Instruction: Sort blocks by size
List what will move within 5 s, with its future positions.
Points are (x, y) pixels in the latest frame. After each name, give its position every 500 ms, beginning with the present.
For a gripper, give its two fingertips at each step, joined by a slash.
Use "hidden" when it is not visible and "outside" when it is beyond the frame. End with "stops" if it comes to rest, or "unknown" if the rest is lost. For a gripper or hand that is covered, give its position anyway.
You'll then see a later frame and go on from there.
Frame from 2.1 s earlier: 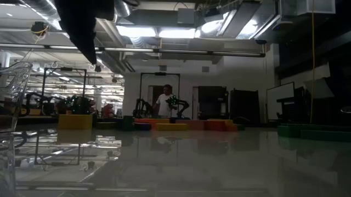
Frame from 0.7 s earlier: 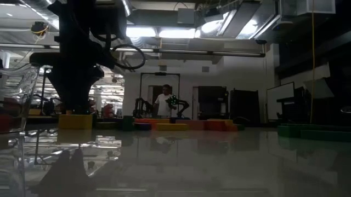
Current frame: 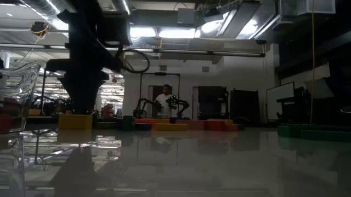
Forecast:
clear plastic bin: (15, 99) (15, 99) (15, 99) (15, 99) (15, 99) (15, 99) (16, 99) (17, 99) (17, 99) (19, 99) (27, 99)
thick yellow block: (75, 121) (75, 121) (85, 114) (64, 89) (16, 49) hidden hidden hidden hidden hidden hidden
flat yellow block: (172, 127) (172, 127) (172, 127) (172, 127) (172, 127) (172, 127) (172, 127) (171, 127) (170, 127) (167, 123) (156, 109)
robot's left gripper: (90, 109)/(82, 110) (83, 120)/(74, 122) (81, 122)/(76, 123) (109, 83)/(105, 82) (15, 40)/(3, 29) outside outside outside outside outside (86, 70)/(79, 67)
robot's right gripper: outside outside outside (283, 7)/(284, 14) (229, 33)/(230, 36) (202, 78)/(200, 77) (196, 104)/(195, 101) (180, 115)/(177, 111) (181, 132)/(178, 130) (176, 130)/(175, 130) (163, 110)/(160, 115)

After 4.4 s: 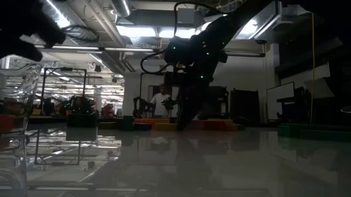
clear plastic bin: (17, 99) (25, 99) (33, 99) (35, 100) (35, 100) (35, 100) (35, 100) (35, 100) (31, 92) (27, 101) (27, 101)
flat yellow block: (170, 127) (159, 113) (148, 99) (131, 76) (124, 65) (109, 62) (42, 42) (8, 82) hidden hidden hidden
robot's left gripper: outside (62, 72)/(54, 67) (101, 66)/(89, 61) (121, 65)/(107, 64) (123, 64)/(113, 64) (109, 69)/(106, 68) (47, 30)/(42, 27) (1, 53)/outside outside outside outside
robot's right gripper: (179, 132)/(178, 131) (163, 114)/(162, 118) (162, 107)/(159, 112) (139, 75)/(136, 84) (129, 63)/(126, 73) (128, 60)/(124, 77) (139, 79)/(138, 97) (163, 117)/(166, 124) (169, 113)/(171, 119) (188, 115)/(189, 114) (189, 121)/(190, 119)

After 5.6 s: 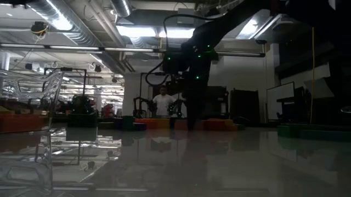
pink block: (189, 125) (169, 117) (122, 93) (108, 84) (105, 81) (102, 73) (101, 67) (104, 70) (99, 67) (76, 47) hidden
robot's left gripper: outside (68, 47)/(57, 29) (109, 63)/(108, 53) (104, 61)/(101, 51) (97, 65)/(94, 54) (90, 72)/(87, 63) (92, 79)/(88, 70) (93, 76)/(90, 70) (91, 74)/(90, 72) (39, 39)/(36, 34) outside
robot's right gripper: (189, 130)/(189, 130) (169, 120)/(169, 123) (116, 98)/(116, 100) (103, 85)/(104, 89) (100, 82)/(101, 86) (98, 77)/(99, 81) (91, 66)/(92, 70) (96, 73)/(97, 77) (95, 71)/(97, 79) (143, 71)/(143, 84) (212, 86)/(207, 95)

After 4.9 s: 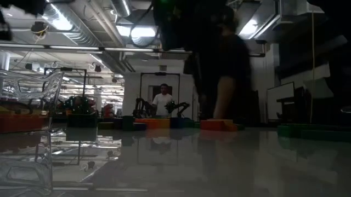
green block: (292, 131) (292, 131) (292, 131) (292, 131) (292, 131) (293, 132) (220, 118) (127, 49) (114, 26) (104, 8) hidden
robot's left gripper: outside outside outside outside outside outside outside (58, 18)/outside (104, 39)/(94, 26) (109, 18)/(96, 3) outside
robot's right gripper: (205, 82)/(200, 93) (233, 93)/(227, 97) (263, 108)/(254, 107) (290, 115)/(280, 116) (307, 133)/(293, 131) (297, 140)/(288, 138) (209, 116)/(205, 116) (119, 35)/(118, 43) outside/(98, 3) outside outside

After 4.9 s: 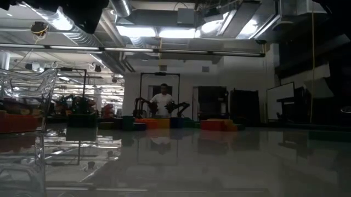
robot's left gripper: (107, 2)/outside outside outside outside outside outside outside outside outside outside outside
robot's right gripper: outside outside outside outside outside outside outside outside outside outside outside/(203, 16)

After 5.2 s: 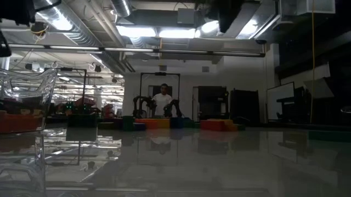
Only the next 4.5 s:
red block: (212, 125) (212, 125) (212, 125) (212, 125) (212, 125) (212, 125) (203, 125) (184, 127) (164, 129) (144, 130)
dark green block: (128, 123) (128, 123) (128, 123) (128, 123) (128, 123) (128, 123) (128, 123) (123, 123) (119, 123) (114, 123)
robot's left gripper: outside outside outside outside outside outside outside (86, 41)/(78, 33) (111, 47)/(108, 36) (135, 86)/(135, 80)
robot's right gripper: (234, 12)/(224, 32) (236, 32)/(228, 42) (204, 90)/(209, 89) (204, 114)/(214, 112) (206, 123)/(216, 121) (206, 127)/(217, 125) (204, 130)/(206, 130) (151, 78)/(153, 81) (143, 64)/(144, 65) (152, 53)/(153, 55)

